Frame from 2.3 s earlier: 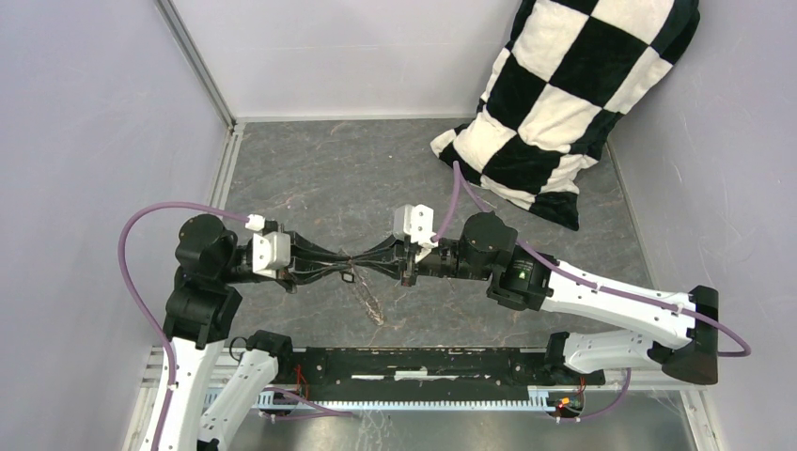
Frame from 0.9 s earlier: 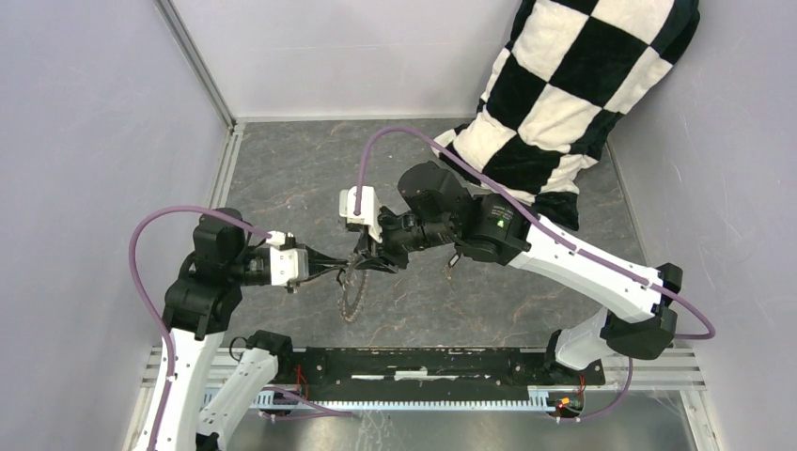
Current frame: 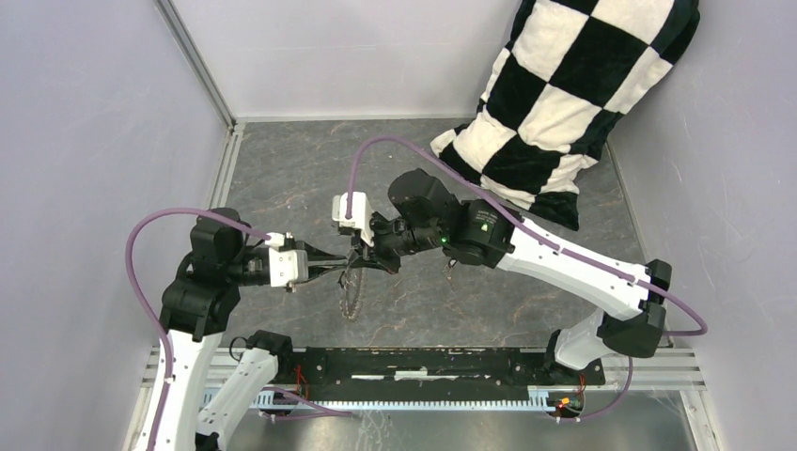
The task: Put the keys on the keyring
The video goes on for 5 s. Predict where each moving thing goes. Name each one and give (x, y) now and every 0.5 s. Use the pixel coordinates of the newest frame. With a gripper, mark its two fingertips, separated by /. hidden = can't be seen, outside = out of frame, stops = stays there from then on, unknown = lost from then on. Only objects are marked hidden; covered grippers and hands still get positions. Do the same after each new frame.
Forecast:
large metal keyring disc: (351, 285) (365, 289) (355, 284) (358, 284) (361, 284) (365, 283) (370, 296) (375, 309) stops
key with black tag: (344, 278) (350, 274) (341, 276) (341, 274) (344, 277) (353, 283) (372, 293) (390, 301) stops
robot's left gripper: (347, 260)/(347, 263) (345, 254)/(345, 263) (347, 252)/(347, 258) (348, 257)/(348, 258) (348, 258)/(348, 258) (348, 260)/(348, 265) (348, 254)/(349, 263) (347, 242)/(351, 258) (348, 247)/(351, 264) stops
robot's right gripper: (350, 263)/(350, 263) (359, 264)/(359, 264) (354, 265)/(354, 265) (352, 261)/(352, 261) (352, 261)/(352, 261) (354, 255)/(354, 255) (356, 253)/(356, 253) (399, 255)/(406, 236) (414, 300)/(416, 282) (389, 296)/(388, 282) (399, 297)/(399, 285)

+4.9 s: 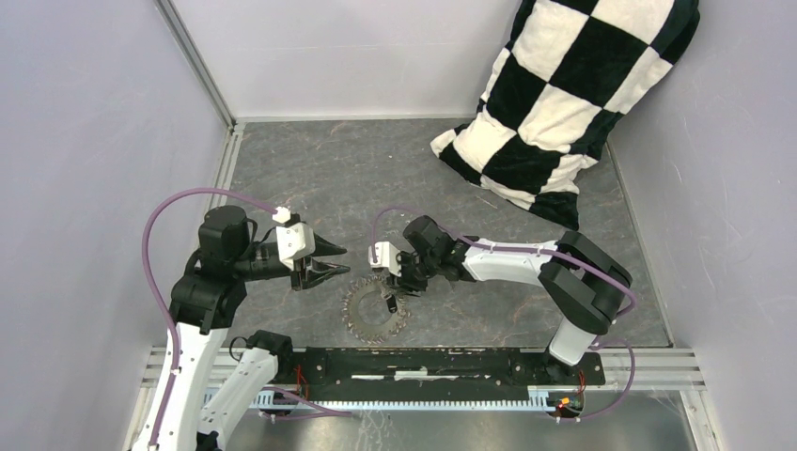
large metal keyring disc: (375, 309) (374, 310) (371, 306) (376, 284) (372, 281) (368, 292) (368, 296) (364, 296) (359, 294) (355, 296) (355, 301)
key with black tag: (390, 301) (389, 302) (386, 300) (383, 279) (372, 275) (362, 281) (359, 285) (356, 285) (353, 283) (349, 282) (347, 289)
robot's left gripper: (347, 252)/(350, 267) (347, 252)/(349, 266) (346, 252)/(349, 267) (347, 260)/(349, 274) (354, 263)/(354, 281) (356, 257)/(356, 271) (356, 259)/(356, 272) (354, 267)/(354, 279) (350, 262)/(351, 275) stops
robot's right gripper: (396, 294)/(396, 282) (398, 296)/(398, 291) (395, 293)/(395, 293) (384, 269)/(384, 269) (376, 269)/(376, 269) (366, 274)/(366, 274) (359, 277)/(359, 277) stops

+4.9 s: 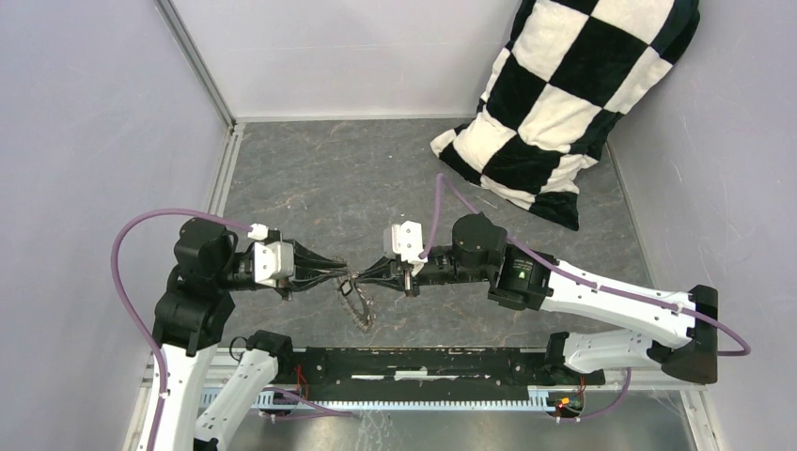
large metal keyring disc: (355, 299) (354, 308) (366, 297) (362, 267) (360, 263) (361, 264) (360, 269) (356, 279) (355, 278) (355, 282) (355, 285)
key with black tag: (346, 287) (349, 298) (354, 289) (348, 261) (348, 250) (351, 251) (351, 255) (343, 254) (340, 252) (342, 257) (341, 262)
robot's left gripper: (346, 264)/(346, 268) (348, 265)/(349, 269) (347, 263)/(347, 269) (345, 242)/(351, 281) (342, 234)/(351, 255) (351, 249)/(351, 250) (349, 255)/(350, 256) (340, 251)/(340, 251) (341, 249)/(341, 249) (341, 255)/(341, 255) (340, 259)/(340, 260)
robot's right gripper: (356, 279)/(356, 279) (356, 286)/(356, 286) (360, 278)/(360, 278) (356, 255)/(356, 255) (354, 242)/(354, 242) (356, 243)/(356, 243) (358, 255)/(358, 255) (355, 258)/(355, 258) stops

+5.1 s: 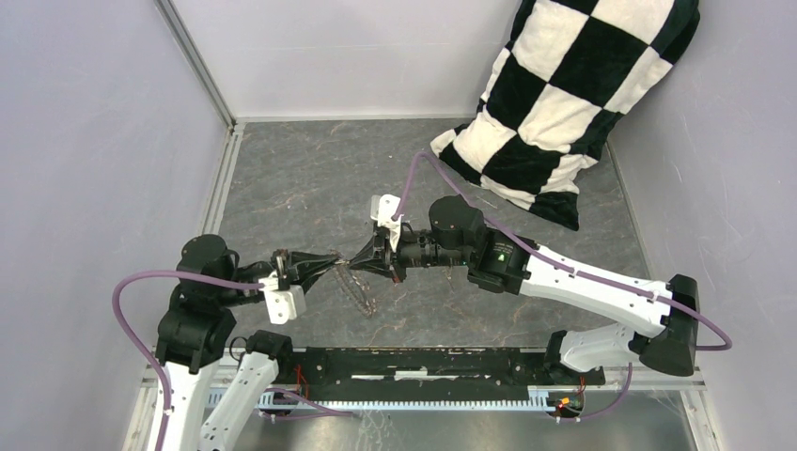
key with black tag: (341, 263) (340, 265) (340, 270) (337, 268) (338, 269) (340, 270) (340, 272) (339, 278) (342, 284) stops
robot's left gripper: (340, 259)/(340, 259) (338, 261)/(338, 261) (336, 266)/(336, 268) (334, 267)/(335, 271) (334, 264)/(334, 268) (333, 266)/(334, 267) (332, 266)/(332, 266) (333, 272)/(333, 272) (328, 270)/(330, 283) (342, 251)/(343, 268) (343, 265)/(343, 268)

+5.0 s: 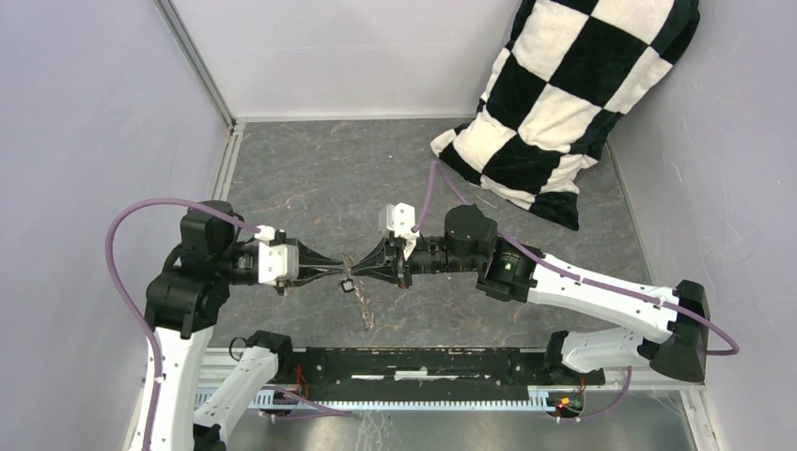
robot's right gripper: (351, 270)/(351, 270) (350, 270)/(350, 270) (348, 271)/(348, 271) (350, 268)/(350, 255) (341, 265)/(341, 255) (343, 276)/(342, 269) (341, 274)/(341, 273) (341, 272)/(341, 272) (350, 274)/(350, 274) (353, 276)/(353, 276) (356, 269)/(356, 269)

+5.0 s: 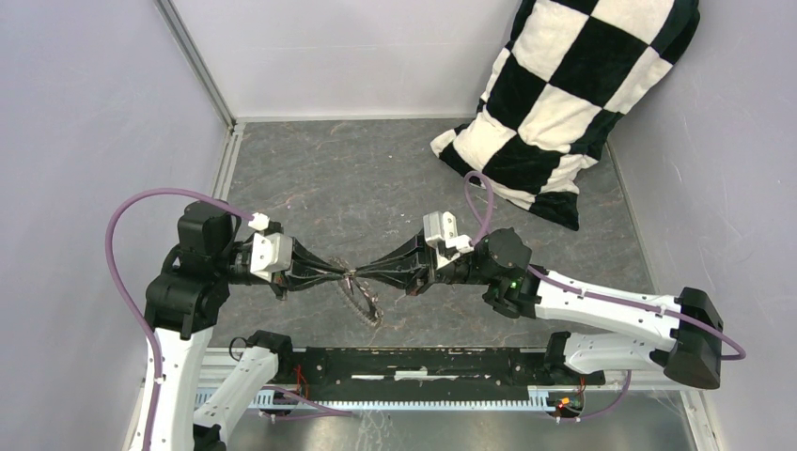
robot's left gripper: (345, 273)/(345, 273) (344, 270)/(344, 276) (345, 265)/(345, 279) (342, 254)/(343, 269) (351, 254)/(351, 263) (350, 263)/(350, 268) (348, 270)/(348, 275) stops

